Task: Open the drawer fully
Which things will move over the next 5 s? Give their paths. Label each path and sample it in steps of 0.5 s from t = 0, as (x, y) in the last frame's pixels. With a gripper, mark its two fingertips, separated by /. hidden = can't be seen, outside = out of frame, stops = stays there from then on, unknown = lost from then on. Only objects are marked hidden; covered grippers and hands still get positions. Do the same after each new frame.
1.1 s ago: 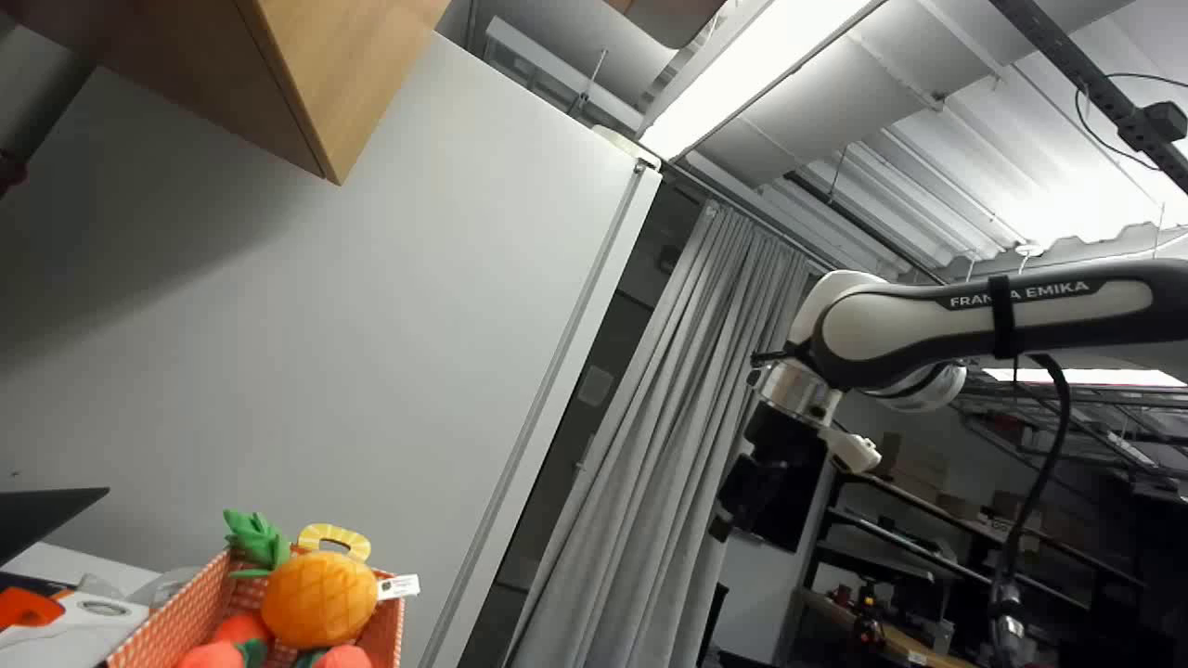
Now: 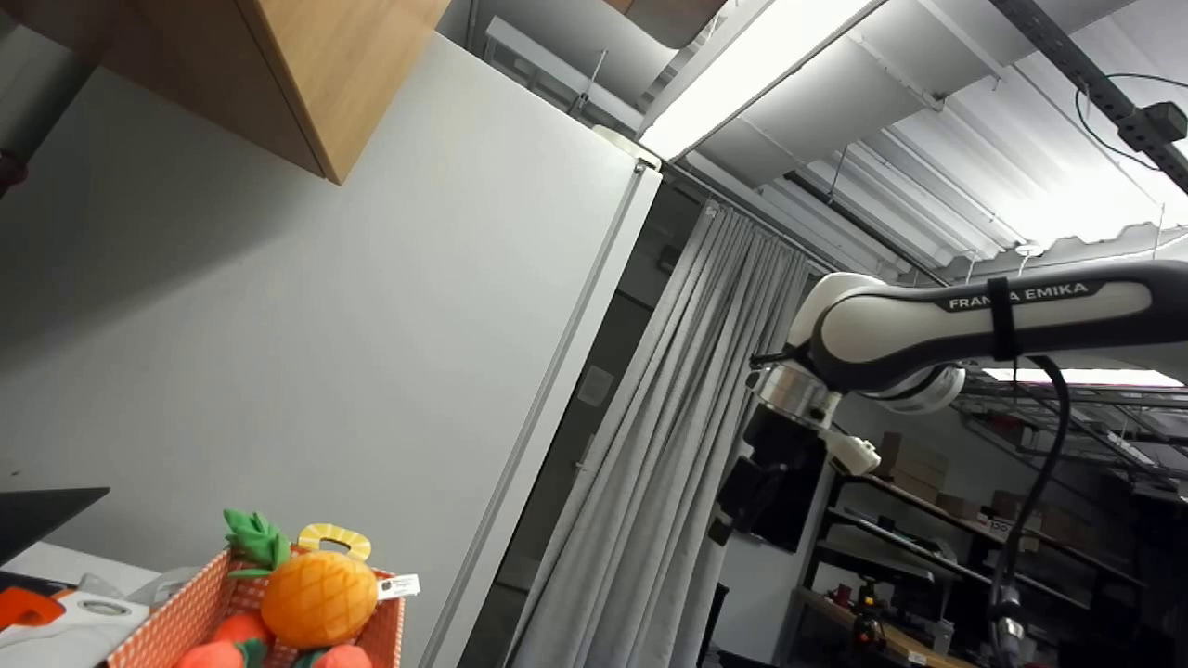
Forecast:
gripper: (740, 530)/(718, 541) (712, 570)/(686, 578) (679, 612)/(639, 615) (678, 617)/(636, 620) (651, 659)/outside outside outside outside outside outside outside

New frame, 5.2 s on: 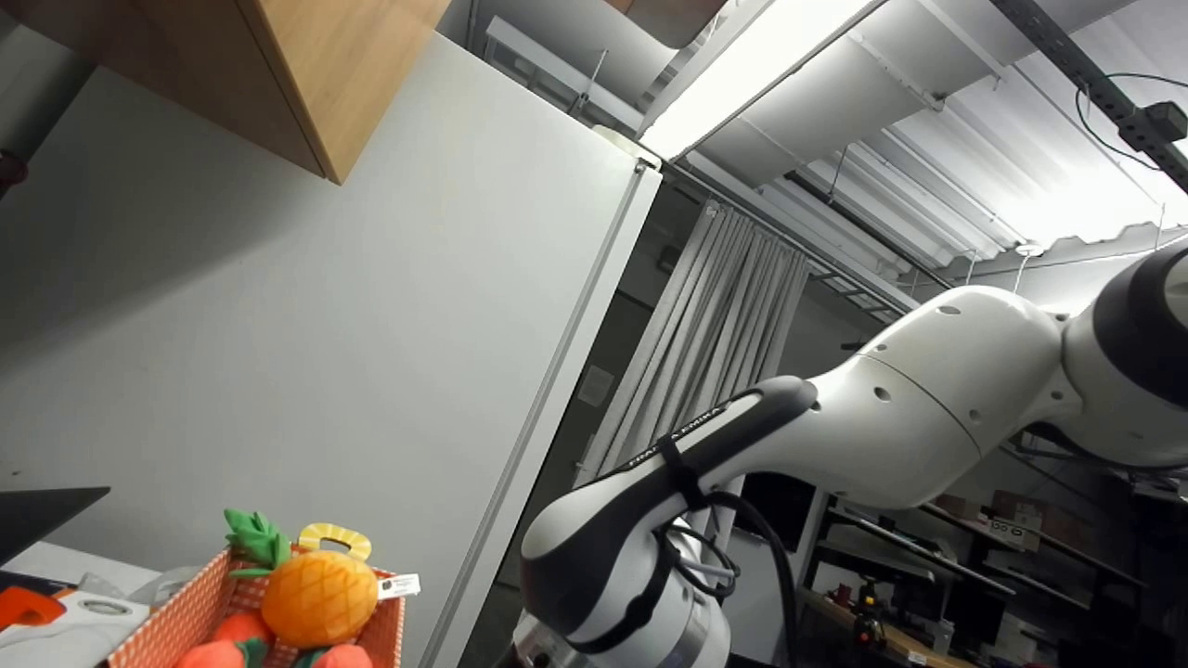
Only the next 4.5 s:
gripper: outside outside outside outside outside outside (582, 592)/(538, 576) (527, 521)/(484, 501) (494, 500)/(451, 479) (495, 500)/(451, 479)

